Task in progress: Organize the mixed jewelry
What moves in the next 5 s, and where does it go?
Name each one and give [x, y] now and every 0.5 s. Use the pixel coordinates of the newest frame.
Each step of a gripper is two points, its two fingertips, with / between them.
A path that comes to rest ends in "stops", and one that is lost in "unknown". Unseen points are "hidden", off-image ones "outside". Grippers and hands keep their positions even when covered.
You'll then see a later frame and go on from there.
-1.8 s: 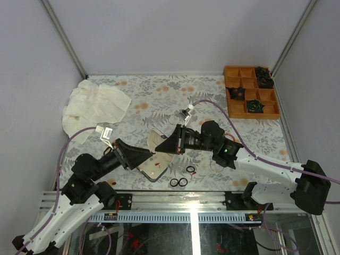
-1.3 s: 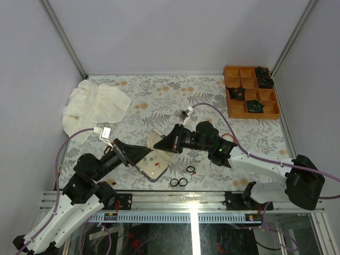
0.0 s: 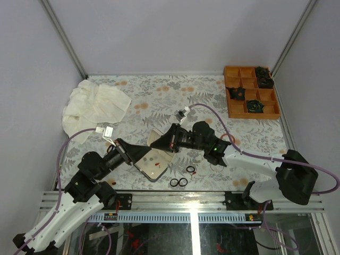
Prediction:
small red earring: [151, 148] [151, 147] [150, 147] [149, 146] [149, 146] [150, 148] [150, 159] [145, 168] [138, 169] [135, 166] [135, 162]
robot's left gripper: [150, 147]/[151, 147] [150, 147]/[151, 147] [150, 146]/[151, 146] [150, 146]/[150, 146] [148, 146]/[149, 146] [150, 148]/[151, 148] [151, 158]/[152, 157] [143, 168]/[144, 167] [136, 169]/[137, 168] [132, 166]/[134, 165] [134, 161]/[135, 161]
robot's right gripper: [151, 144]/[151, 144] [150, 144]/[150, 144] [150, 144]/[150, 144] [150, 143]/[151, 145] [152, 143]/[156, 146] [177, 134]/[184, 134] [202, 132]/[210, 131] [201, 134]/[209, 133] [198, 134]/[206, 132] [201, 133]/[209, 131] [202, 132]/[211, 130]

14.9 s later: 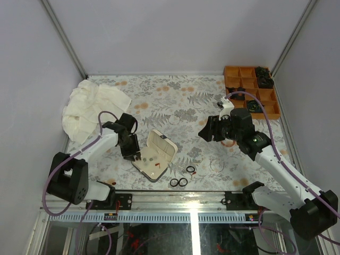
navy jewelry case with cream lining: [155, 156] [155, 156] [155, 156] [155, 156] [154, 156] [153, 158] [151, 160] [150, 163] stops
robot's left gripper: [135, 159]/[140, 158] [136, 154]/[140, 152] [135, 158]/[139, 155] [132, 160]/[136, 158] [132, 161]/[136, 158] [132, 161]/[135, 158] [131, 162]/[135, 159] [129, 160]/[133, 158] [133, 161]/[136, 159] [134, 161]/[135, 160] [134, 162]/[134, 162]
robot's right gripper: [199, 133]/[207, 131] [192, 133]/[200, 132] [175, 125]/[182, 124] [163, 133]/[170, 134] [159, 139]/[165, 139] [155, 140]/[161, 140] [148, 149]/[155, 148] [143, 158]/[149, 156] [153, 151]/[157, 150] [151, 159]/[156, 156] [147, 164]/[153, 160]

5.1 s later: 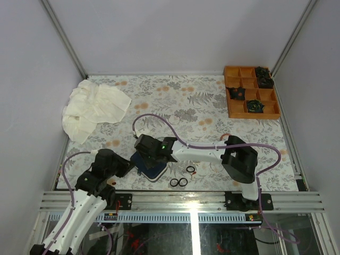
navy jewelry case with cream lining: [149, 164] [149, 163] [149, 162] [149, 159] [149, 156] [152, 150] [152, 149] [150, 148] [147, 148] [143, 148] [142, 147]
dark bangle: hidden [168, 154] [168, 154] [169, 153] [171, 151] [177, 148] [178, 147] hidden hidden hidden hidden
robot's left gripper: [134, 164]/[135, 163] [139, 159]/[139, 159] [135, 164]/[135, 164] [133, 171]/[133, 170] [136, 162]/[136, 162] [142, 155]/[142, 155] [140, 157]/[141, 156] [142, 162]/[142, 162] [143, 160]/[144, 160] [143, 162]/[143, 161] [142, 157]/[142, 156]
robot's right gripper: [147, 164]/[153, 160] [147, 162]/[153, 159] [147, 161]/[153, 159] [146, 159]/[151, 157] [146, 154]/[151, 152] [150, 145]/[155, 143] [151, 146]/[154, 144] [152, 146]/[153, 145] [150, 147]/[153, 145] [143, 147]/[145, 145] [143, 145]/[145, 143]

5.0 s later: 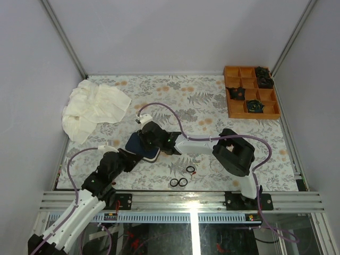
navy jewelry case with cream lining: [142, 147] [157, 151] [162, 154] stops
robot's left gripper: [141, 157]/[142, 156] [140, 161]/[140, 160] [142, 159]/[142, 158] [144, 158]/[144, 157] [153, 165]/[153, 165] [154, 162]/[155, 162] [155, 164]/[155, 164] [156, 163]/[156, 163] stops
robot's right gripper: [143, 145]/[146, 143] [155, 149]/[160, 146] [160, 153]/[166, 148] [163, 155]/[168, 150] stops

